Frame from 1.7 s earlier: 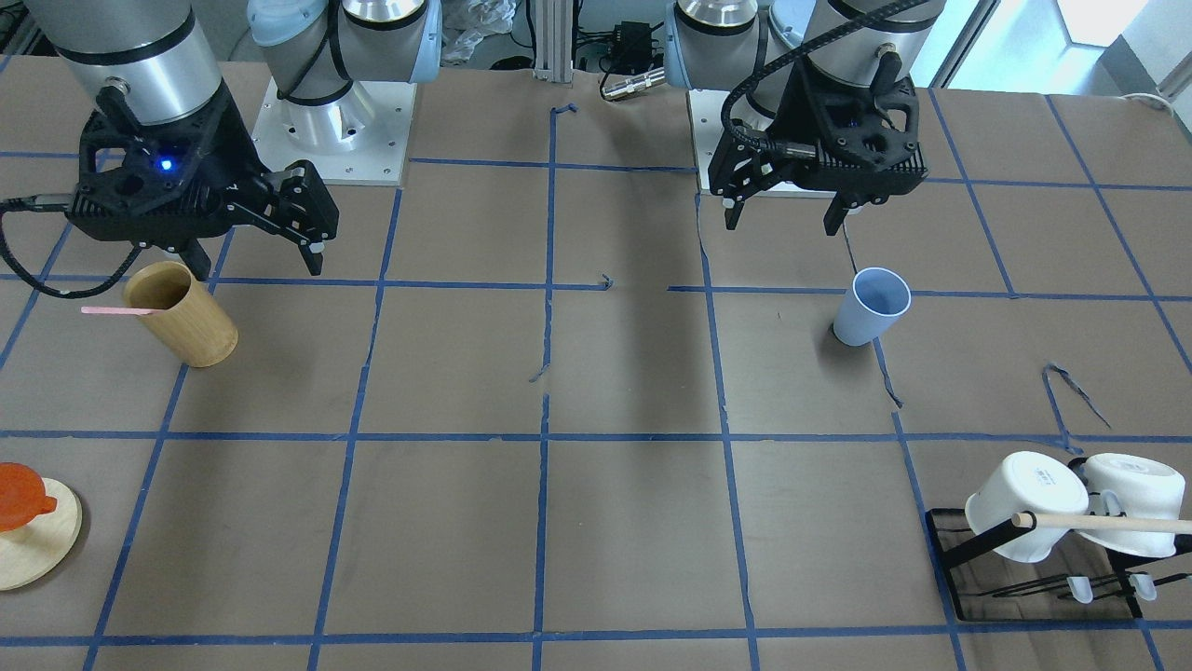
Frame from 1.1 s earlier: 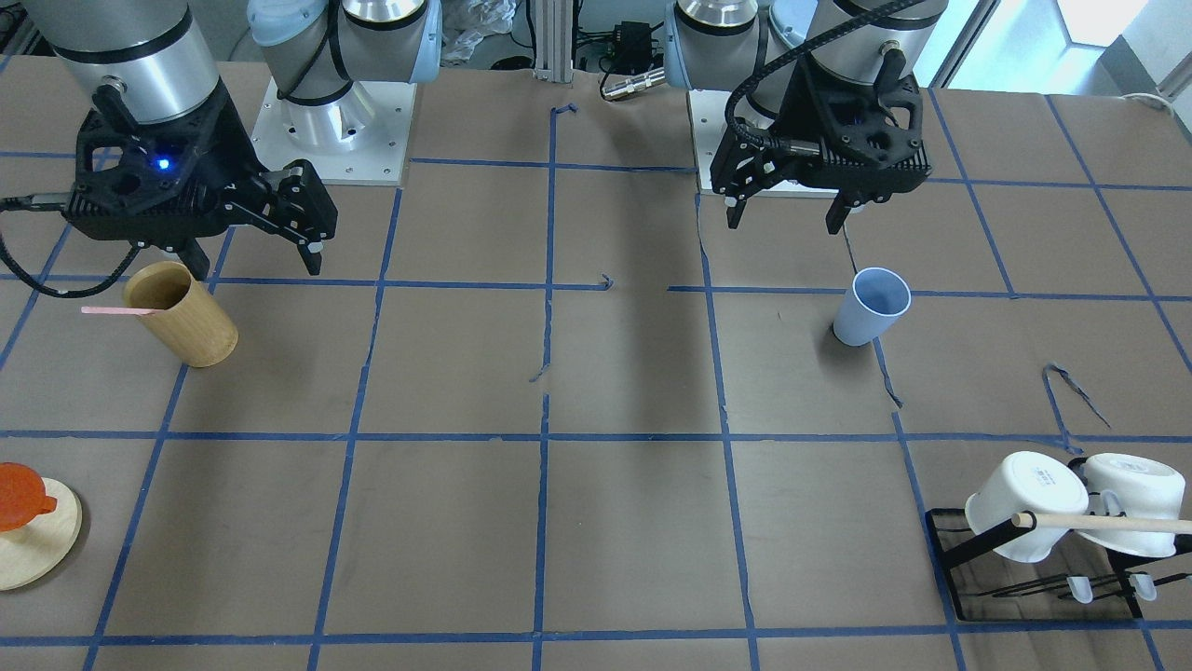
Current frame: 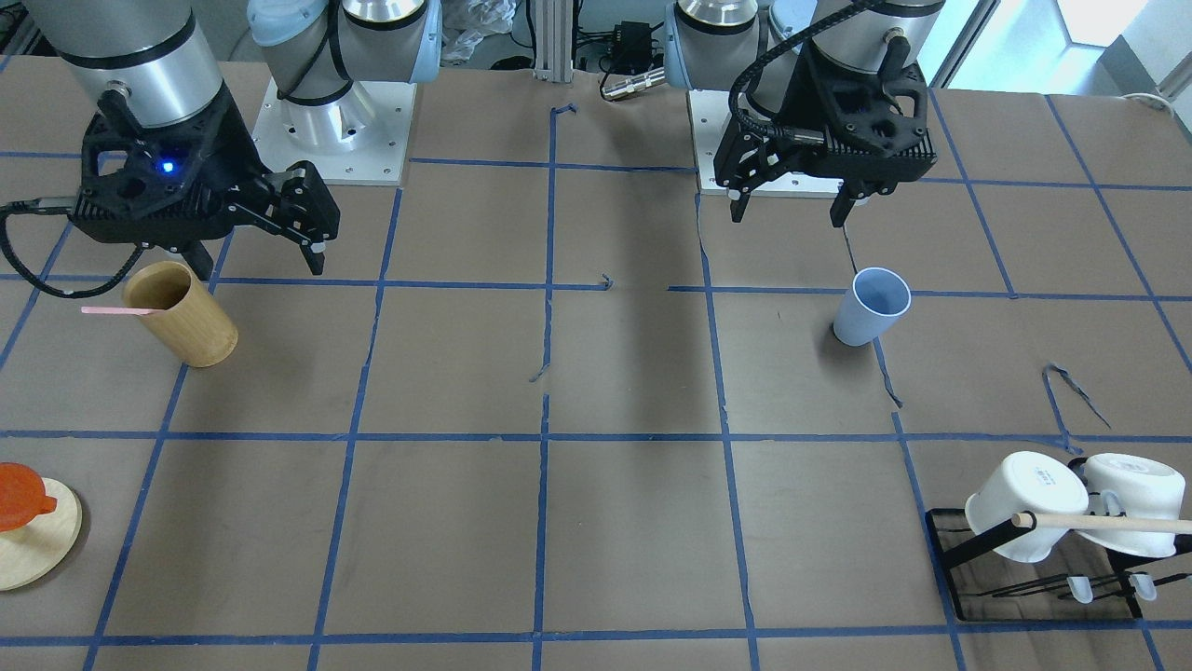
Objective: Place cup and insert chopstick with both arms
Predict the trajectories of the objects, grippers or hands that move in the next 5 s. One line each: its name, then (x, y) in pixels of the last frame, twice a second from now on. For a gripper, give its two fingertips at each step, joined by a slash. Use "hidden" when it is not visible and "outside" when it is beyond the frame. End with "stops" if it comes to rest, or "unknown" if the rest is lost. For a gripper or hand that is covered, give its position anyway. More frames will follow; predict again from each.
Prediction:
robot's left gripper: (830, 220)/(739, 216) (830, 221)/(740, 217) (830, 221)/(740, 217) (831, 221)/(740, 217) (829, 221)/(739, 217) (832, 221)/(744, 218) (846, 233)/(765, 226) (891, 257)/(819, 255) (884, 280)/(822, 278) (862, 286)/(824, 285) (853, 295)/(850, 295)
robot's right gripper: (315, 269)/(213, 273) (314, 270)/(212, 273) (313, 270)/(211, 274) (295, 268)/(194, 268) (211, 272)/(116, 260) (155, 279)/(74, 258) (151, 296)/(75, 284) (137, 304)/(64, 297) (124, 308)/(82, 304) (122, 311)/(88, 307) (119, 312)/(97, 310)

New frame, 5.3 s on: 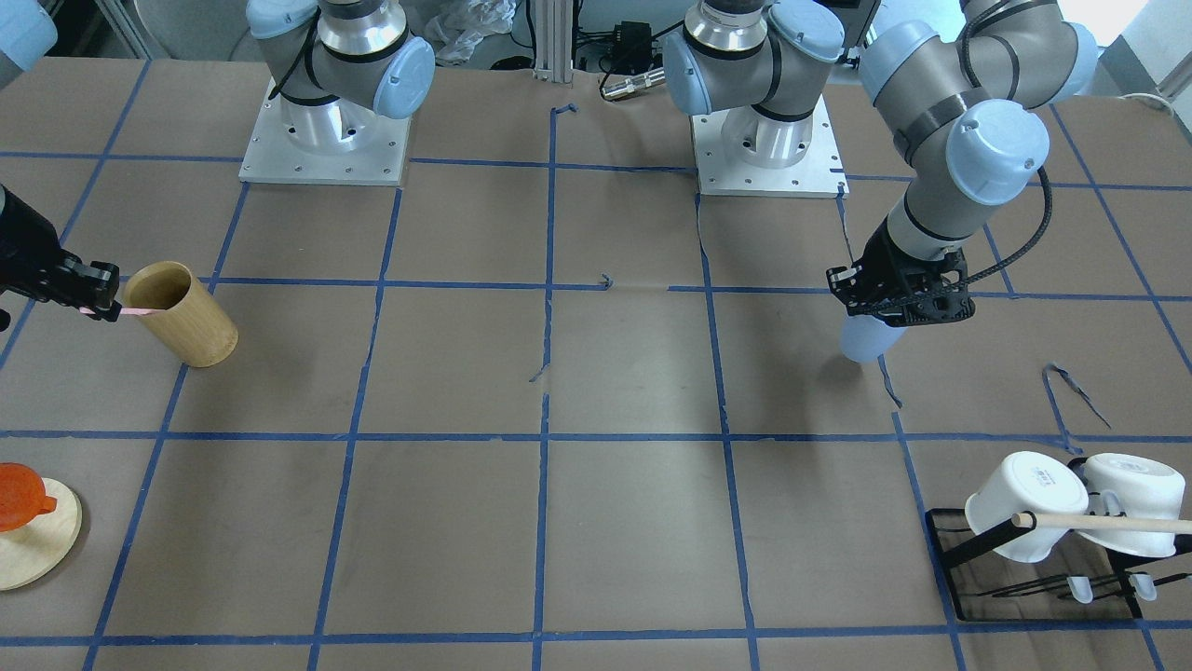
light blue cup: (873, 324) (783, 357) (692, 390) (609, 417) (569, 415) (534, 414) stops
pink chopstick: (149, 311) (135, 300) (122, 288) (112, 275) (127, 257) (156, 246) (270, 275) (384, 303) (470, 329) (503, 349) (516, 368)
robot's left gripper: (858, 304)/(854, 304) (809, 335)/(805, 335) (700, 376)/(696, 376) (573, 391)/(569, 391) (526, 387)/(523, 387) (552, 388)/(503, 383) (608, 343)/(526, 338) (699, 249)/(616, 245) (806, 231)/(719, 219) (836, 232)/(745, 221) (842, 237)/(750, 226)
robot's right gripper: (117, 313)/(101, 311) (113, 312)/(105, 312) (99, 301)/(92, 300) (42, 252)/(33, 251) (47, 229)/(37, 228) (115, 237)/(105, 237) (218, 252)/(208, 251) (363, 288)/(354, 287) (469, 312)/(459, 311) (504, 332)/(495, 332) (509, 350)/(500, 349)

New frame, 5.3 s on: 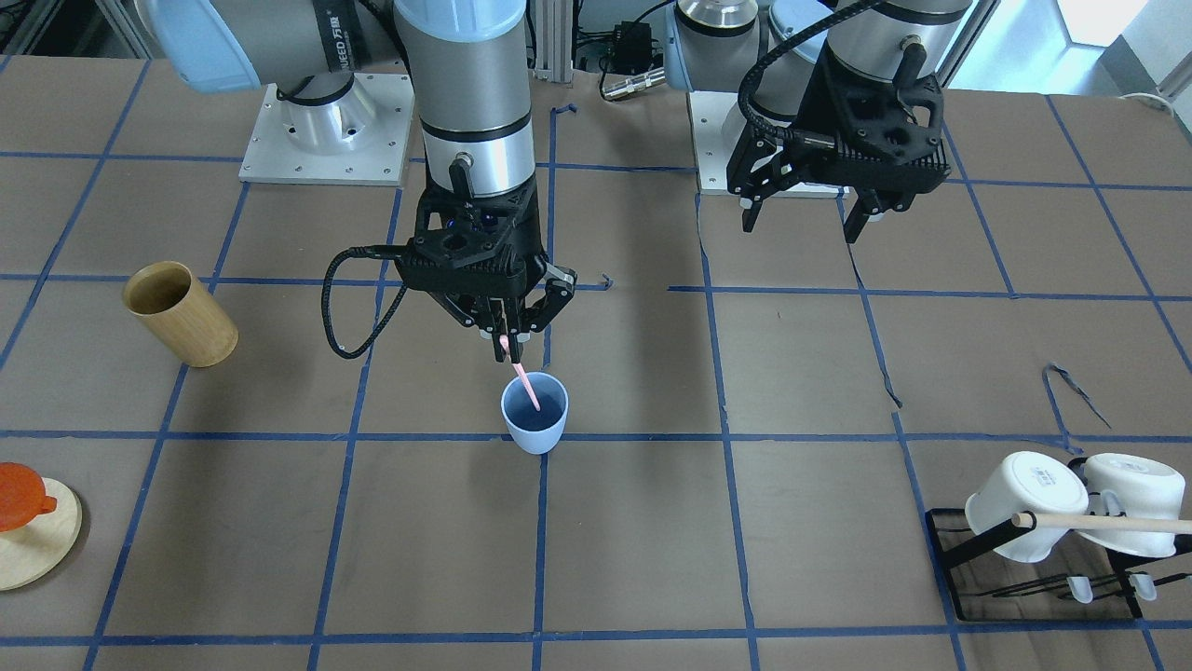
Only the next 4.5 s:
pink chopstick: (523, 378) (525, 382) (522, 396) (518, 413) (516, 425) stops
robot's right gripper: (513, 355)/(504, 354) (514, 360)/(505, 359) (513, 360)/(505, 359) (516, 360)/(502, 359) (525, 357)/(475, 353) (454, 335)/(398, 331) (372, 260)/(311, 263) (332, 197)/(257, 206) (310, 217)/(233, 225) (313, 236)/(209, 245)

